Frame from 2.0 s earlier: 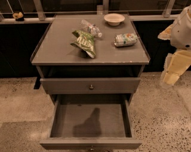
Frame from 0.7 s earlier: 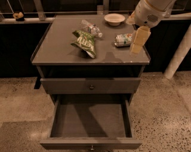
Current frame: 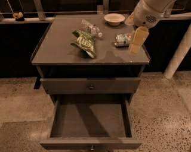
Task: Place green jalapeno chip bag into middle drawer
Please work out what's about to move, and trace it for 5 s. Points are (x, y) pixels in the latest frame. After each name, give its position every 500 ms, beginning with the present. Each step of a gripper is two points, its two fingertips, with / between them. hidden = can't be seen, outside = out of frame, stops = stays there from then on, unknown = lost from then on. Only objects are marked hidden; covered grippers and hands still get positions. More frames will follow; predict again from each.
green jalapeno chip bag: (84, 43) (84, 43) (84, 43) (84, 43) (84, 43) (83, 43) (81, 43) (78, 44) (77, 44) stops
robot gripper: (132, 56)/(125, 23) (118, 56)/(111, 27) (108, 54)/(100, 27) (99, 53)/(92, 27) (92, 56)/(88, 29) (91, 63)/(87, 38) (90, 67)/(86, 42) (87, 64)/(81, 38) (84, 62)/(77, 35) (81, 60)/(75, 34) (80, 59)/(75, 36)

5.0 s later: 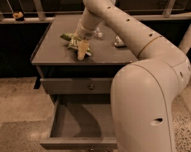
green jalapeno chip bag: (76, 45) (76, 45) (76, 45) (77, 45) (80, 48) (89, 61) (98, 73) (100, 77) (102, 81) (103, 85) (104, 95)
robot gripper: (80, 59)/(75, 36) (79, 55)/(75, 40) (78, 53)/(76, 44) (79, 51)/(78, 46) (82, 54)/(81, 48) (90, 66)/(89, 61) (98, 79)/(97, 73) (100, 82)/(100, 77) (103, 86)/(102, 81) (103, 89)/(102, 85) (104, 100)/(103, 95)

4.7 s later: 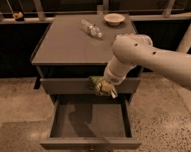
green jalapeno chip bag: (103, 86) (105, 100) (104, 107) (102, 109) (102, 110) (102, 112) (100, 115) (97, 119) (96, 119) stops
robot gripper: (103, 90)/(102, 86) (105, 104)/(104, 100) (104, 111)/(103, 107) (103, 113)/(102, 109) (102, 113)/(101, 109) (102, 114)/(101, 110) (100, 117)/(99, 114) (96, 121)/(95, 118) (95, 123)/(94, 118) (94, 124)/(94, 117) (94, 125)/(94, 116)

